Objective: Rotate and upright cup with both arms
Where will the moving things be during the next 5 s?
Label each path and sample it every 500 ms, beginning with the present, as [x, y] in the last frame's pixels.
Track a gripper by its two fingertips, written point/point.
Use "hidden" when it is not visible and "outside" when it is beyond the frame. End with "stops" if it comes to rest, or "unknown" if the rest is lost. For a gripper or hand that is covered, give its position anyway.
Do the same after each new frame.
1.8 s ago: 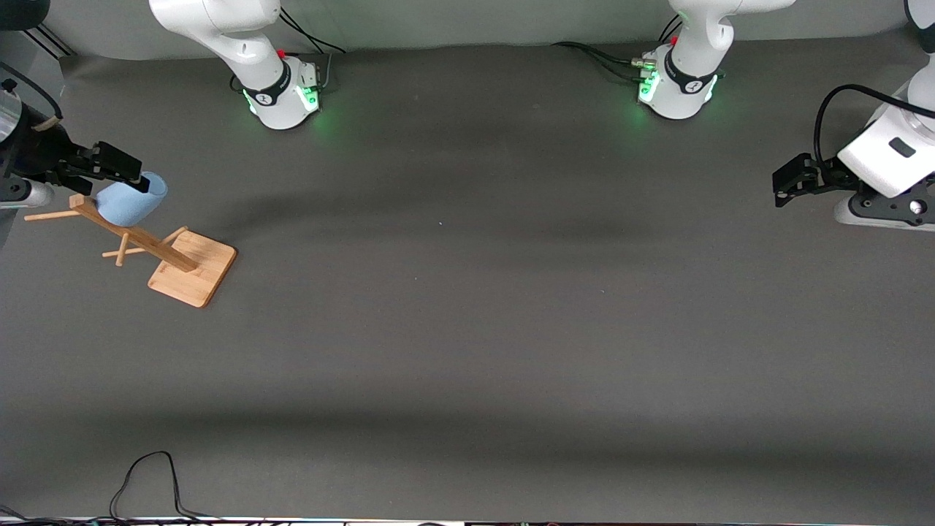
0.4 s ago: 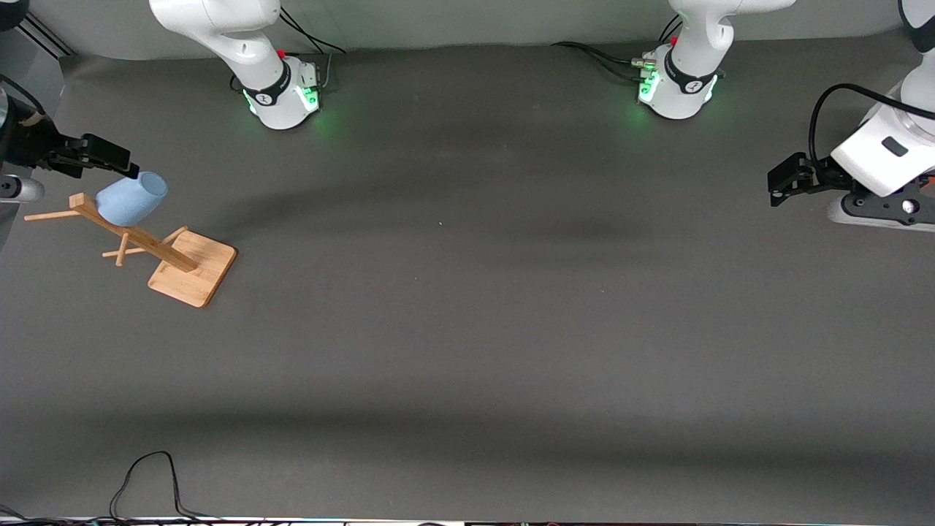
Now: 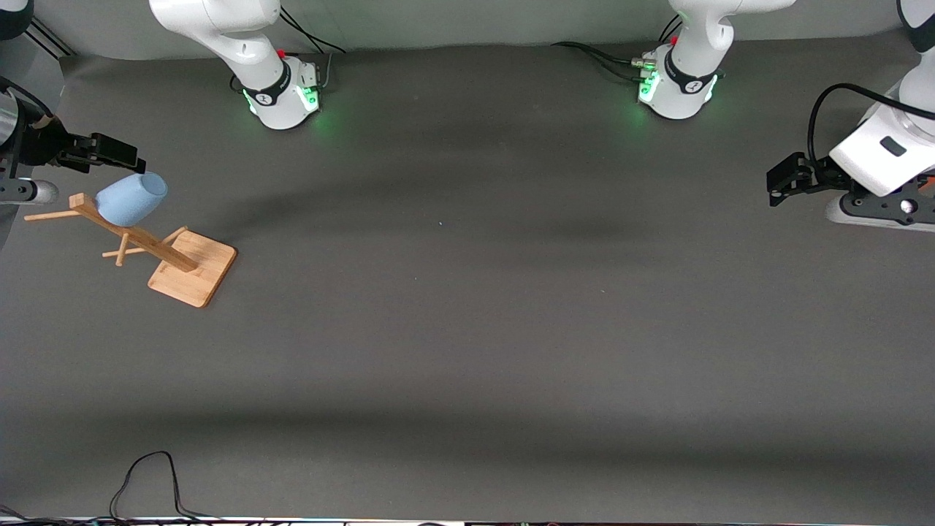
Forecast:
light blue cup: [131, 199] [131, 199] [131, 199] [131, 199] [131, 199] [131, 199] [131, 198] [131, 194] [129, 194] [179, 203] [234, 212]
robot's right gripper: [91, 167]/[142, 168] [95, 189]/[138, 161] [90, 207]/[116, 159] [113, 230]/[121, 181] [131, 222]/[127, 174] [140, 201]/[129, 154] [149, 204]/[137, 160] [161, 206]/[151, 171] [160, 205]/[152, 173] [156, 200]/[150, 165] [216, 204]/[216, 165]

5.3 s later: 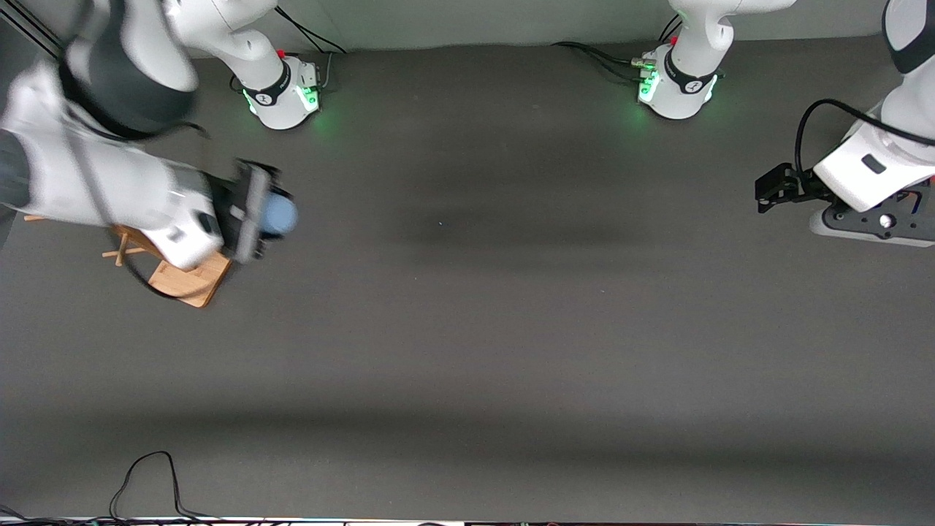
light blue cup: [267, 218] [372, 235] [476, 253] [539, 261] [547, 271] [559, 279] [579, 288] [596, 298] [604, 305] [613, 312] [619, 317]
robot's left gripper: [763, 208]/[827, 215] [754, 215]/[816, 223] [751, 217]/[812, 224] [754, 212]/[815, 219] [751, 214]/[811, 221] [748, 216]/[808, 224] [721, 222]/[773, 230] [691, 265]/[728, 265] [668, 284]/[689, 271] [651, 295]/[668, 278] [642, 305]/[657, 285]
robot's right gripper: [279, 234]/[287, 196] [400, 283]/[419, 255] [474, 293]/[501, 280] [531, 278]/[558, 277] [529, 286]/[555, 293] [528, 289]/[559, 300] [485, 294]/[522, 300] [343, 286]/[385, 277] [213, 246]/[259, 228] [131, 209]/[183, 191] [117, 207]/[171, 190]

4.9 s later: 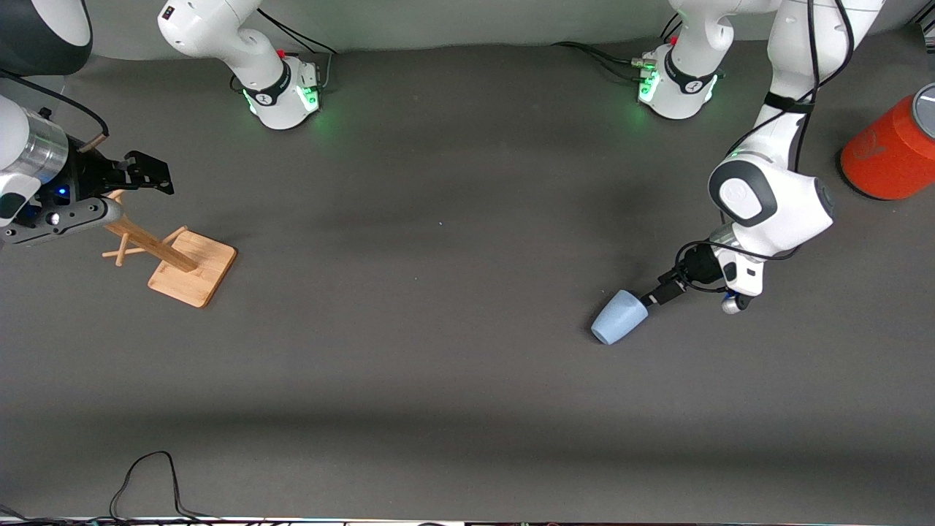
light blue cup: [619, 317] [615, 315] [613, 315] [601, 312] [564, 300] [534, 289] [544, 290] [526, 270] [505, 251] [495, 247] [489, 247]
robot's left gripper: [644, 303]/[659, 284] [631, 312]/[645, 292] [619, 313]/[627, 302] [607, 316]/[609, 313] [556, 302]/[559, 301] [519, 280]/[523, 280] [537, 282]/[541, 282] [510, 260]/[514, 260] [483, 245]/[488, 245] [471, 242]/[475, 242] [469, 242]/[478, 242]
robot's right gripper: [116, 206]/[170, 189] [105, 207]/[160, 192] [87, 207]/[142, 195] [90, 208]/[145, 196] [120, 215]/[174, 198] [115, 206]/[166, 190] stops

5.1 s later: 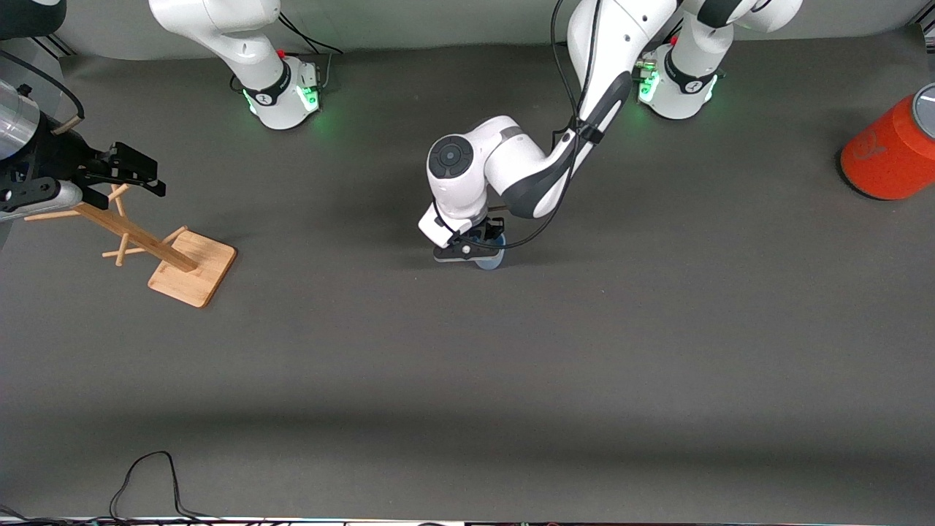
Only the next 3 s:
robot's left gripper: [466, 242]/[481, 241] [450, 247]/[490, 244] [485, 278]/[531, 276] [617, 294]/[673, 289] [706, 270]/[764, 263] [741, 228]/[800, 222] [781, 235]/[840, 227]
robot's right gripper: [110, 204]/[162, 192] [108, 204]/[161, 192] [105, 203]/[158, 192] [90, 204]/[143, 194] stops

